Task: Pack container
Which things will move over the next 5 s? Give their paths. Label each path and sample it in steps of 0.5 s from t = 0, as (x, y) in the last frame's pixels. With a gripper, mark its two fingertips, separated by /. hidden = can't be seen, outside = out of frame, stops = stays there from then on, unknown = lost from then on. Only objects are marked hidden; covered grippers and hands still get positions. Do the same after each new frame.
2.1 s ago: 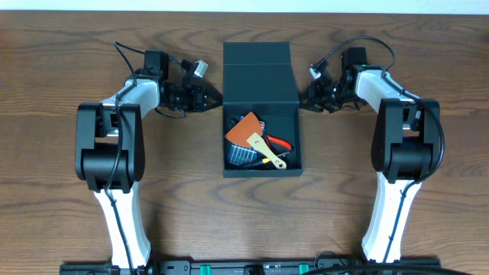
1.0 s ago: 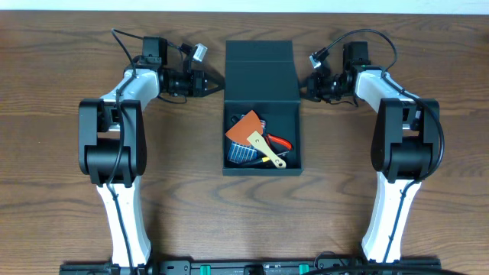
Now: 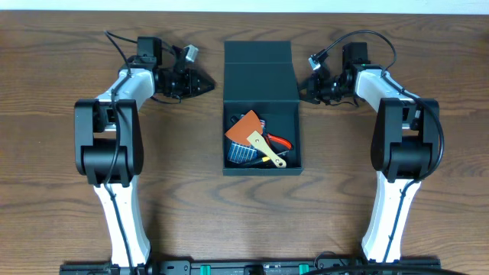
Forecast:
dark green box with hinged lid: (261, 108) (262, 108) (263, 100) (265, 88) (270, 108) (269, 141) stops
left gripper: (215, 84)/(215, 86) (223, 85)/(223, 88) (228, 82)/(228, 85) (230, 77)/(230, 80) (230, 84)/(230, 86) (232, 97)/(231, 99) (255, 123)/(252, 125) (267, 141)/(264, 141) (266, 141)/(263, 141) (254, 124)/(250, 124) (187, 70)/(178, 72)
right gripper: (296, 94)/(296, 92) (297, 94)/(297, 92) (299, 88)/(299, 86) (302, 81)/(302, 78) (298, 85)/(298, 82) (291, 90)/(291, 88) (307, 97)/(306, 95) (316, 104)/(315, 102) (316, 106)/(315, 104) (315, 106)/(314, 103) (331, 93)/(336, 92)

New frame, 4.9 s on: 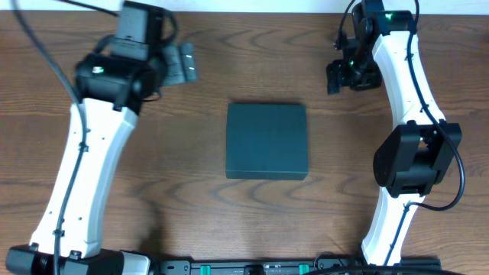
left gripper: (192, 70)/(183, 72) (168, 69)/(157, 72) (158, 69)/(147, 72) stops
right gripper: (330, 93)/(335, 92) (332, 91)/(338, 90) (333, 90)/(339, 89) (343, 83)/(351, 81) (365, 81)/(390, 80) (392, 86)/(442, 87) (405, 99)/(473, 102) (375, 128)/(431, 128) (362, 141)/(413, 141) (358, 146)/(405, 145) (355, 147)/(400, 146)

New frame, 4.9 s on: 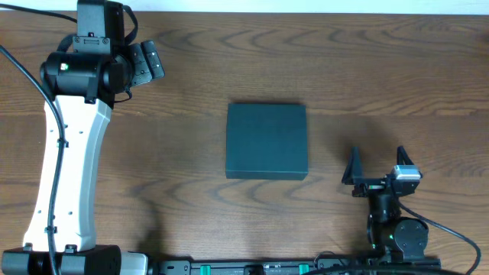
left gripper: (158, 69)/(147, 72) (158, 69)/(147, 72) (158, 69)/(147, 72) (158, 69)/(147, 72) (158, 69)/(147, 72) (158, 69)/(147, 72) (158, 69)/(147, 72) outside (0, 108)/(57, 76) (33, 127)/(84, 100) (74, 151)/(118, 131)
right gripper: (355, 147)/(400, 146) (354, 147)/(399, 147) (353, 147)/(398, 147) (350, 150)/(393, 150) stops

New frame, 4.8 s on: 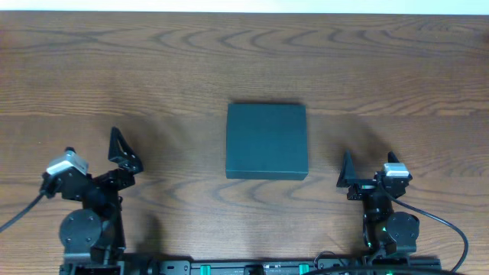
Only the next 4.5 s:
left gripper: (70, 147)/(115, 127) (83, 157)/(124, 138) (94, 161)/(131, 144) (98, 161)/(136, 145) (104, 160)/(142, 147) (109, 157)/(151, 149) (111, 155)/(157, 150) stops

